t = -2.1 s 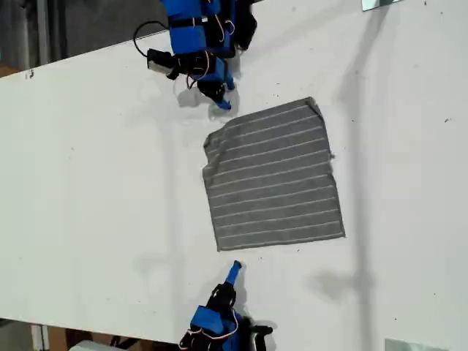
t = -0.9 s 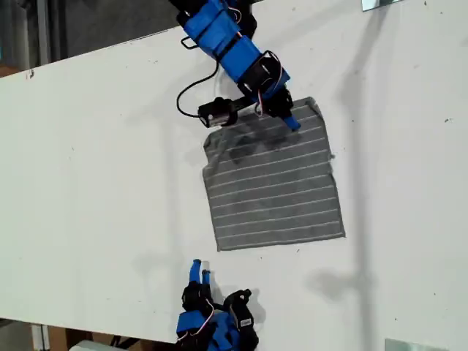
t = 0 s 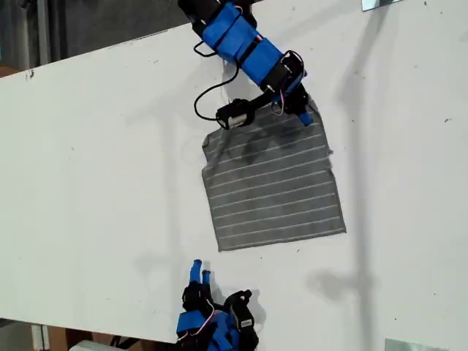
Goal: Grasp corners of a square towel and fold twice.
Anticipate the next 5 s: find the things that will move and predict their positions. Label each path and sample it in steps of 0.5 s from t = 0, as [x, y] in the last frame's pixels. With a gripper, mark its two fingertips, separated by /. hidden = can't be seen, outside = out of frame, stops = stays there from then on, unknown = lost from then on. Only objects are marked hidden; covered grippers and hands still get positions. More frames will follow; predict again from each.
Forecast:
robot's left gripper: [205, 269]/[201, 262] [205, 269]/[201, 262] [205, 269]/[201, 262] [232, 274]/[231, 265] [292, 248]/[297, 235] [330, 226]/[338, 214] [335, 225]/[340, 212] [342, 218]/[345, 206] [339, 220]/[340, 209] [338, 221]/[338, 214] [334, 237]/[333, 230]
robot's right gripper: [289, 95]/[279, 72] [298, 93]/[288, 71] [309, 101]/[308, 100] [298, 111]/[297, 111] [295, 110]/[295, 110] [295, 110]/[295, 110] [293, 108]/[293, 108] [297, 118]/[297, 118] [301, 123]/[301, 123] [309, 129]/[309, 129] [308, 125]/[308, 125]

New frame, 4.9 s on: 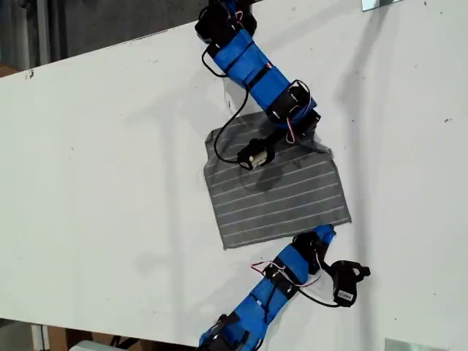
gray striped towel: [273, 177] [273, 177] [273, 177] [273, 183] [272, 195] [272, 194] [273, 193] [273, 193] [272, 193] [270, 193] [265, 193]
robot's left gripper: [335, 229]/[335, 228] [329, 254]/[328, 242] [325, 207]/[329, 197] [315, 213]/[318, 201] [311, 242]/[313, 231] [317, 235]/[323, 222] [338, 253]/[342, 240] [340, 247]/[342, 235] [334, 233]/[334, 224] [328, 239]/[328, 239] [317, 231]/[318, 231]

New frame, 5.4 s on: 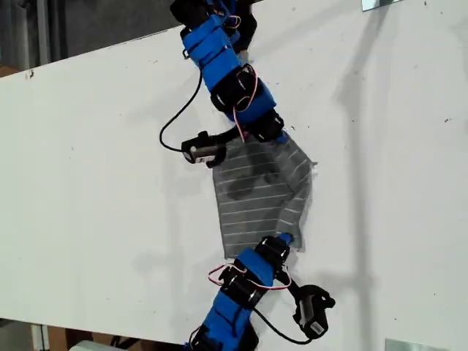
gray striped towel: [262, 193] [242, 196] [230, 196] [230, 195] [232, 195] [235, 195] [238, 194] [237, 193] [231, 167] [229, 144] [227, 169]
robot's left gripper: [291, 237]/[291, 236] [241, 255]/[241, 255] [217, 256]/[217, 256] [205, 250]/[205, 250] [228, 249]/[228, 249] [242, 251]/[242, 250] [238, 255]/[238, 240] [235, 259]/[234, 244] [234, 270]/[231, 255] stops
robot's right gripper: [281, 139]/[281, 139] [234, 148]/[234, 148] [208, 151]/[208, 151] [199, 146]/[199, 146] [222, 136]/[222, 136] [233, 134]/[233, 133] [229, 131]/[217, 109] [216, 126]/[206, 105] [216, 109]/[215, 107] [208, 100]/[208, 99] [202, 155]/[202, 155]

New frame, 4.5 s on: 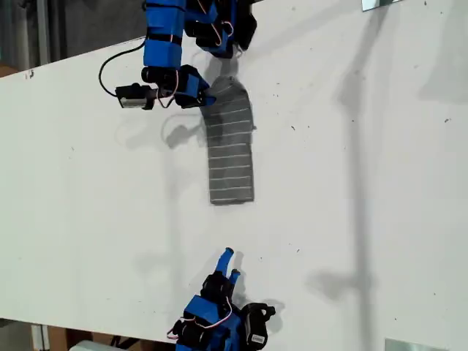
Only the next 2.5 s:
gray striped towel: [229, 142] [227, 167] [226, 174] [225, 180] stops
robot's left gripper: [235, 267]/[233, 252] [235, 267]/[232, 252] [234, 267]/[231, 252] [234, 267]/[231, 252] [236, 279]/[231, 268] [235, 273]/[236, 263]
robot's right gripper: [209, 97]/[209, 97] [202, 152]/[202, 151] [201, 183]/[196, 172] [189, 169]/[182, 153] [243, 116]/[240, 97] [238, 92]/[240, 75]

